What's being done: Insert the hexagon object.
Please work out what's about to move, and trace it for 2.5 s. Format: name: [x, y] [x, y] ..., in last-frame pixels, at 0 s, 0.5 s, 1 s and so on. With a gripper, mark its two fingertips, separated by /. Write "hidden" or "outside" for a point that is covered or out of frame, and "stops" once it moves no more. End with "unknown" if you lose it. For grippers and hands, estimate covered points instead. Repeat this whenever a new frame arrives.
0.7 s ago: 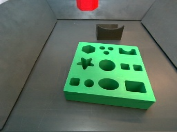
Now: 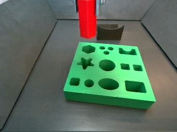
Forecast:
red hexagonal peg: [87, 18] [88, 29] [89, 33] [90, 35] [87, 37] [76, 40]
green board with shaped holes: [109, 75] [109, 75] [109, 75] [109, 75] [105, 73] [96, 69]
robot gripper: [77, 12]/[97, 15] [79, 25]/[95, 29] [81, 29]/[96, 33] [83, 31]/[97, 35] [80, 34]/[94, 38] [70, 38]/[84, 43]

